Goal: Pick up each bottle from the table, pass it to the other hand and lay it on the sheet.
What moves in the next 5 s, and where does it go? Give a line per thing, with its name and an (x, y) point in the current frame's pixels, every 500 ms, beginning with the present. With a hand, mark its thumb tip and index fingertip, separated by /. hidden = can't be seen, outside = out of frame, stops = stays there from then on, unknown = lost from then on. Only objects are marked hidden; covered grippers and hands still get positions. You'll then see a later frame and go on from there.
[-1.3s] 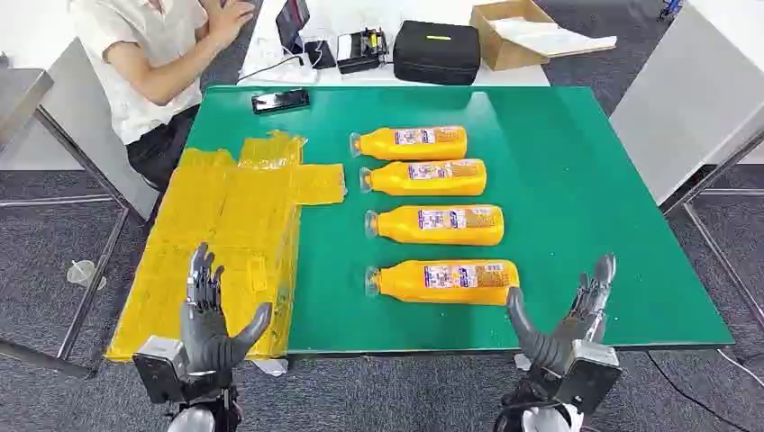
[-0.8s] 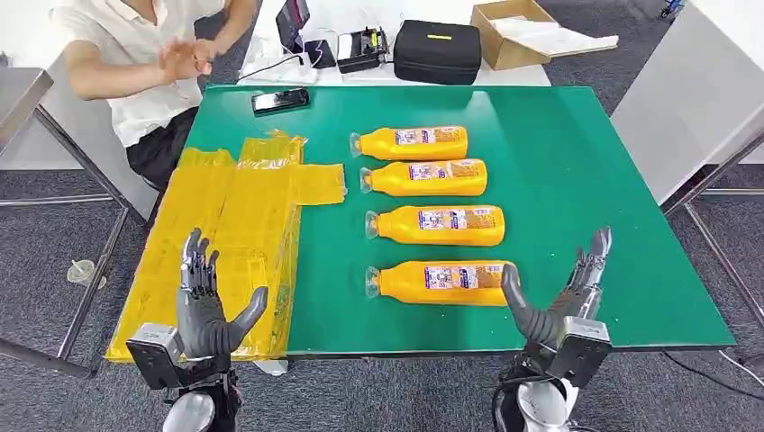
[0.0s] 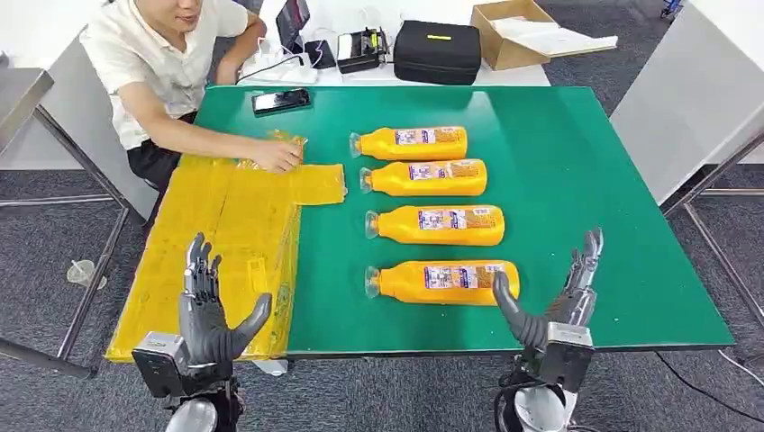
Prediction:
orange juice bottle: (444, 283) (444, 283) (444, 283) (444, 283) (444, 283) (444, 283) (442, 279) (437, 277) (439, 276) (424, 275) (425, 249)
left robot hand: (266, 295)/(199, 235) (270, 294)/(205, 234) (274, 293)/(211, 233) (279, 292)/(218, 232) (289, 292)/(232, 229) (297, 291)/(245, 227) (302, 290)/(251, 224) (303, 286)/(253, 221) (303, 285)/(253, 220) (298, 282)/(254, 220) (292, 287)/(261, 230)
right robot hand: (499, 273)/(596, 230) (501, 287)/(572, 232) (503, 301)/(549, 235) (504, 311)/(525, 236) (492, 312)/(508, 239) (482, 311)/(492, 241) (475, 306)/(483, 241) (475, 298)/(479, 242) (479, 296)/(478, 247) (466, 306)/(468, 253) (455, 297)/(471, 242)

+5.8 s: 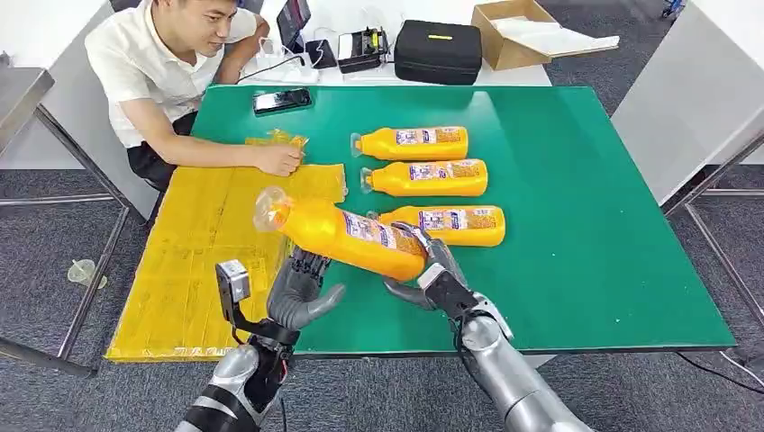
orange juice bottle: (346, 236) (307, 241) (294, 235) (290, 227) (266, 224) (228, 220) (190, 216) (205, 236) (229, 249) (240, 255) (245, 260)
left robot hand: (343, 288)/(308, 227) (339, 265)/(319, 198) (324, 249)/(299, 193) (315, 239)/(291, 194) (291, 238)/(276, 191) (247, 239)/(243, 189) (203, 240)/(210, 187) (215, 257)/(226, 209) (240, 271)/(249, 225) (258, 281)/(268, 227) (274, 289)/(285, 225)
right robot hand: (386, 282)/(398, 224) (355, 291)/(362, 229) (339, 301)/(349, 231) (333, 320)/(360, 248) (375, 312)/(426, 256) (453, 290)/(528, 245) (532, 268)/(630, 235) (529, 261)/(626, 227) (516, 260)/(608, 223) (511, 260)/(601, 221) (509, 260)/(599, 219)

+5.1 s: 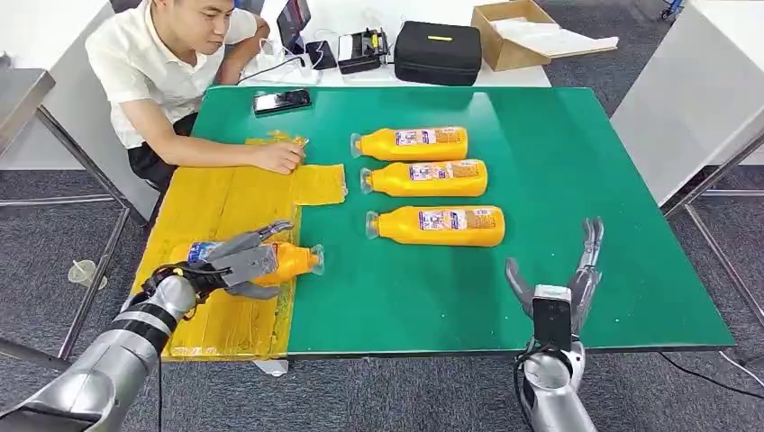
orange juice bottle: (246, 261) (246, 261) (246, 261) (248, 244) (253, 200) (258, 157) (259, 147) stops
orange juice bottle: (437, 224) (437, 224) (444, 235) (456, 251) (461, 248) (465, 245) (455, 222) (442, 195) (394, 212) (359, 227) (347, 231)
left robot hand: (278, 291)/(290, 224) (289, 280)/(299, 206) (299, 272)/(306, 194) (307, 272)/(314, 191) (318, 276)/(325, 191) (329, 280)/(337, 191) (336, 276)/(325, 188) (343, 271)/(307, 184) (349, 264)/(319, 189) (361, 259)/(317, 200) (367, 254)/(313, 205)
right robot hand: (509, 260)/(598, 218) (484, 263)/(548, 208) (467, 268)/(509, 201) (466, 271)/(492, 204) (473, 270)/(488, 211) (481, 268)/(483, 219) (472, 252)/(475, 204) (458, 233)/(467, 184) (402, 256)/(418, 202) (371, 274)/(384, 216) (358, 280)/(373, 221)
human hand (person's right) on the left: (298, 150)/(304, 153) (348, 189)/(350, 203) (384, 218)/(382, 241) (374, 213)/(368, 237) (321, 180)/(313, 198) (268, 146)/(259, 159) (262, 125)/(258, 135) (267, 106)/(270, 113) stops

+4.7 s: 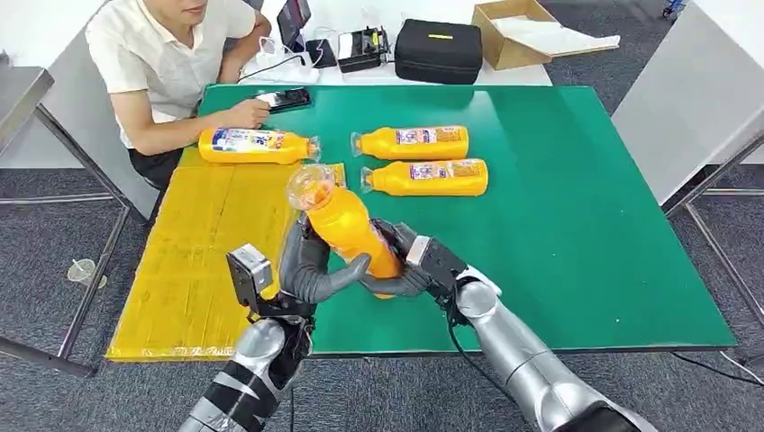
orange juice bottle: (347, 232) (346, 230) (351, 229) (308, 234) (265, 238) (258, 248) (269, 248) stops
orange juice bottle: (425, 178) (425, 178) (425, 178) (425, 178) (425, 178) (425, 178) (425, 178) (425, 178) (425, 178) (432, 201) (448, 227)
left robot hand: (366, 257)/(314, 206) (368, 252)/(313, 204) (365, 233)/(316, 200) (327, 245)/(298, 201) (290, 258)/(280, 202) (284, 270)/(288, 216) (295, 272)/(297, 219) (298, 269)/(295, 215) (298, 260)/(296, 203) (293, 256)/(299, 179) (301, 269)/(299, 178)
right robot hand: (362, 280)/(374, 221) (356, 280)/(372, 222) (353, 277)/(381, 226) (397, 266)/(426, 213) (441, 255)/(471, 201) (443, 248)/(483, 189) (428, 247)/(474, 183) (426, 250)/(470, 184) (430, 255)/(472, 189) (443, 259)/(486, 189) (473, 251)/(511, 187)
human hand (person's right) on the left: (266, 105)/(270, 112) (266, 105)/(270, 112) (267, 105)/(271, 112) (268, 106)/(271, 113) (268, 106)/(271, 113) (268, 106)/(270, 113) (267, 106)/(270, 112) (263, 101)/(266, 107) (318, 124)/(316, 135) (375, 174)/(376, 189) (394, 205)/(401, 218)

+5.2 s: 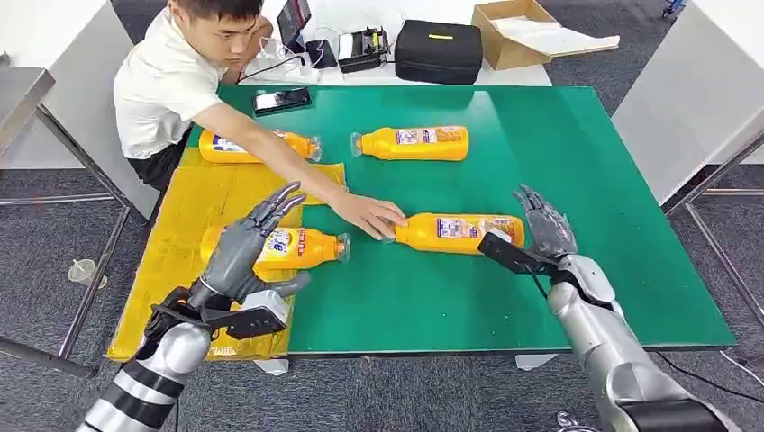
orange juice bottle: (273, 246) (273, 246) (257, 208) (249, 180) stops
orange juice bottle: (455, 233) (456, 230) (456, 232) (455, 234) (453, 236) (452, 230) (447, 209) (435, 206) (423, 202) (413, 200) (394, 205)
left robot hand: (308, 277)/(298, 184) (315, 279)/(301, 184) (325, 279)/(312, 179) (329, 281)/(317, 181) (331, 284)/(319, 184) (332, 285)/(320, 185) (330, 288)/(311, 190) (331, 287)/(310, 194) (333, 287)/(308, 199) (335, 287)/(308, 203) (339, 285)/(315, 201)
right robot hand: (488, 245)/(523, 186) (503, 264)/(516, 203) (488, 254)/(492, 190) (488, 259)/(488, 197) (493, 269)/(489, 214) (490, 263)/(489, 217) (476, 254)/(485, 207) (456, 258)/(473, 210) (435, 262)/(462, 213) (418, 266)/(451, 217) (405, 272)/(434, 222)
human hand (person's right) on the left: (399, 211)/(406, 223) (345, 217)/(335, 233) (263, 197)/(250, 216) (254, 133)/(249, 150) (254, 81)/(260, 92) (277, 105)/(281, 112) stops

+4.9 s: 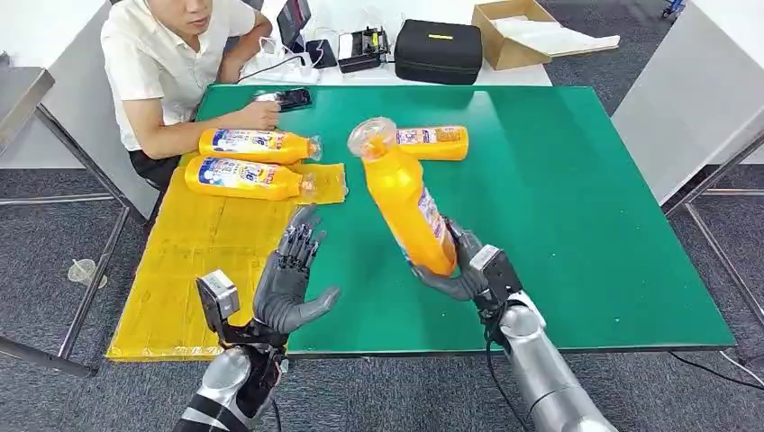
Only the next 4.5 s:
orange juice bottle: (408, 200) (339, 224) (317, 233) (321, 239) (311, 246) (289, 251) (264, 255) (239, 258) stops
left robot hand: (338, 290)/(314, 205) (341, 263)/(317, 183) (346, 253)/(325, 185) (347, 256)/(330, 202) (337, 261)/(320, 213) (317, 270)/(293, 214) (290, 276)/(278, 221) (261, 282)/(266, 229) (263, 284)/(270, 228) (273, 286)/(278, 225)
right robot hand: (414, 268)/(446, 220) (369, 288)/(383, 231) (346, 302)/(363, 240) (347, 314)/(368, 249) (371, 314)/(394, 248) (418, 294)/(453, 232) (445, 276)/(494, 218) (467, 258)/(532, 204) (468, 253)/(536, 201) (464, 251)/(532, 200)

